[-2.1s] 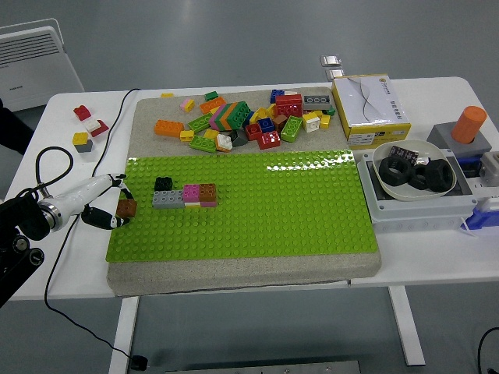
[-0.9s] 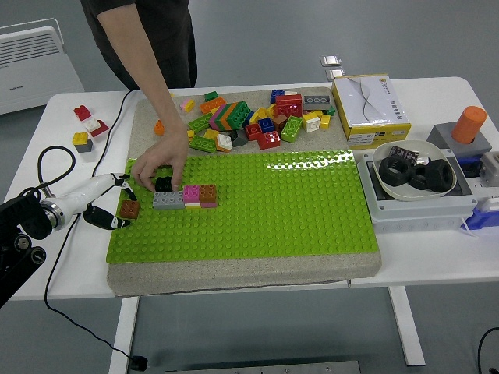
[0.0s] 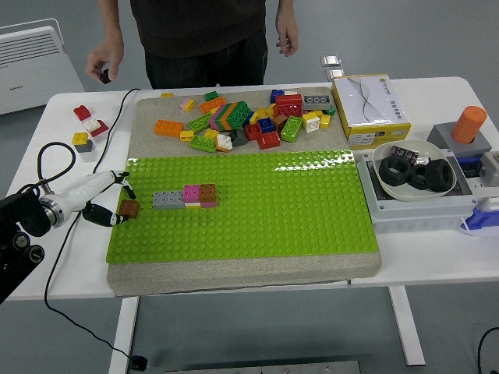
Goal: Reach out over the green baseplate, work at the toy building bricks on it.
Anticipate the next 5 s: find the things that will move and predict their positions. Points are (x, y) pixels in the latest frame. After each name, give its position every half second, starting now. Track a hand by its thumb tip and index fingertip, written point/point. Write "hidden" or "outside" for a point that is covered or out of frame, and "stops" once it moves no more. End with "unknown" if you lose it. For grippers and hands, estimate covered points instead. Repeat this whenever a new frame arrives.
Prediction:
black square brick: (104, 76) (122, 40) (125, 55) (127, 65) (122, 78) (113, 91) (115, 89) stops
white and black robot hand: (127, 218)/(134, 198) (122, 227)/(133, 191) (126, 213)/(133, 173) (125, 201)/(133, 178) (120, 194)/(129, 175) (116, 216)/(127, 177) (121, 222)/(132, 184) (123, 223)/(132, 189) (124, 222)/(132, 191) (126, 218)/(133, 194) (127, 217)/(134, 195)
human hand on the left: (111, 79)/(102, 82) (126, 48)/(119, 44) (131, 62)/(124, 62) (132, 71)/(126, 75) (117, 78)/(125, 89) (106, 89)/(119, 90) (109, 87)/(122, 90) stops
human hand on the right: (282, 49)/(288, 55) (297, 72)/(302, 77) (293, 67)/(296, 73) (287, 61)/(290, 68) (277, 70)/(281, 82) (279, 83)/(293, 87) (281, 83)/(293, 87) (281, 83)/(293, 87) (287, 67)/(293, 68) (277, 63)/(280, 67) (274, 65)/(277, 69)

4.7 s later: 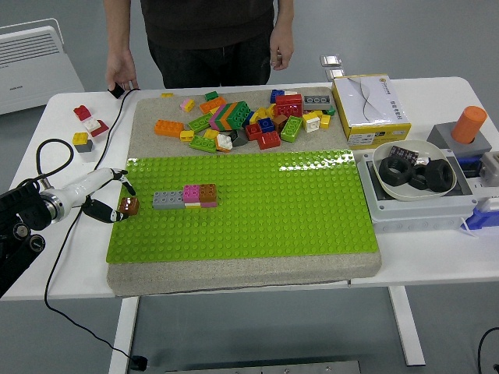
brown square brick: (129, 206) (129, 206) (129, 206) (130, 207) (129, 206) (128, 200) (154, 178) (165, 185) (175, 192) stops
white and black robot hand: (127, 216)/(134, 195) (127, 217)/(135, 195) (128, 217)/(136, 196) (129, 217)/(136, 197) (129, 215)/(136, 196) (127, 210)/(135, 191) (156, 189)/(158, 169) (166, 196)/(167, 175) (177, 203)/(179, 182) stops

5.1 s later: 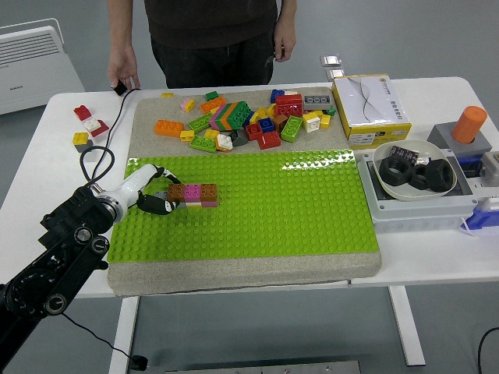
black square brick: (119, 88) (121, 72) (124, 52) (114, 36) (76, 30) (72, 63) hidden hidden hidden hidden hidden
white and black robot hand: (179, 203)/(180, 183) (180, 203)/(182, 184) (181, 204)/(183, 184) (182, 204)/(184, 185) (182, 204)/(184, 184) (182, 205)/(185, 181) (184, 208)/(185, 181) (168, 208)/(164, 165) (197, 202)/(178, 171) (205, 216)/(185, 187) (200, 214)/(180, 188)
human hand on the left: (114, 85)/(125, 91) (116, 69)/(124, 85) (121, 49)/(127, 62) (111, 34)/(118, 45) (73, 28)/(79, 37) (77, 58)/(71, 74) (111, 164)/(104, 175) (66, 125)/(59, 135) outside outside outside
human hand on the right: (278, 58)/(280, 62) (281, 57)/(283, 60) (286, 55)/(289, 59) (271, 53)/(274, 57) (208, 50)/(214, 55) (189, 65)/(193, 70) (202, 58)/(205, 62) (178, 64)/(182, 69) (147, 67)/(154, 72) outside outside

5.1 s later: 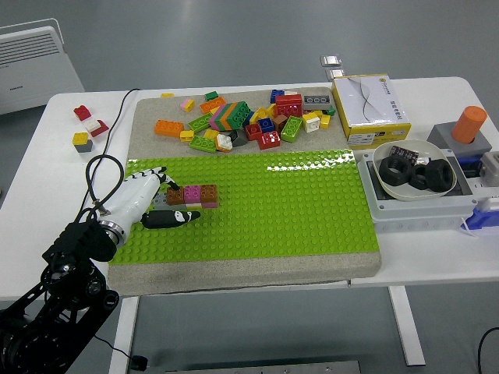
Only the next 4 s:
white and black robot hand: (199, 214)/(179, 189) (199, 214)/(179, 189) (199, 216)/(179, 192) (198, 217)/(179, 193) (204, 206)/(185, 187) (160, 113)/(143, 88) (157, 16)/(173, 2) (145, 0)/(175, 0) (62, 0)/(129, 0)

